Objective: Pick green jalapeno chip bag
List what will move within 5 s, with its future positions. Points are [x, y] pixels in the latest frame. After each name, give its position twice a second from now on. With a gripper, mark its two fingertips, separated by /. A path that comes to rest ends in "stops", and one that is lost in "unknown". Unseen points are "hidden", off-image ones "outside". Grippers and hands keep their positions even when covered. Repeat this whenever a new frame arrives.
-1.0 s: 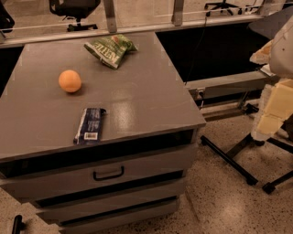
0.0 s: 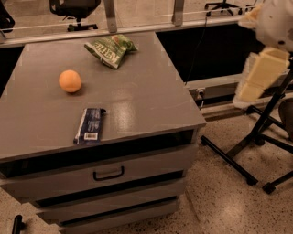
robot gripper with yellow fingers: [241, 104]/[240, 23] [207, 61]/[210, 6] [181, 39]/[185, 0] [158, 28]/[164, 0] [146, 30]/[152, 0] [139, 39]/[146, 0] [130, 55]/[137, 8] [123, 62]/[132, 17] [118, 69]/[127, 24] [114, 70]/[124, 27] [110, 68]/[119, 31]

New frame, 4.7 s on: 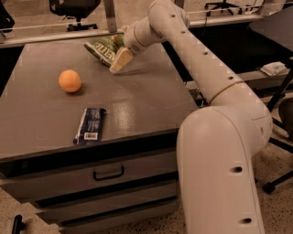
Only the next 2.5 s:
green jalapeno chip bag: [111, 50] [108, 49] [105, 49] [104, 46] [108, 39] [111, 32]
robot gripper with yellow fingers: [113, 71]/[122, 28] [109, 67]/[117, 33] [106, 63]/[112, 37] [106, 57]/[110, 38] [112, 48]/[116, 32] [118, 39]/[121, 25]

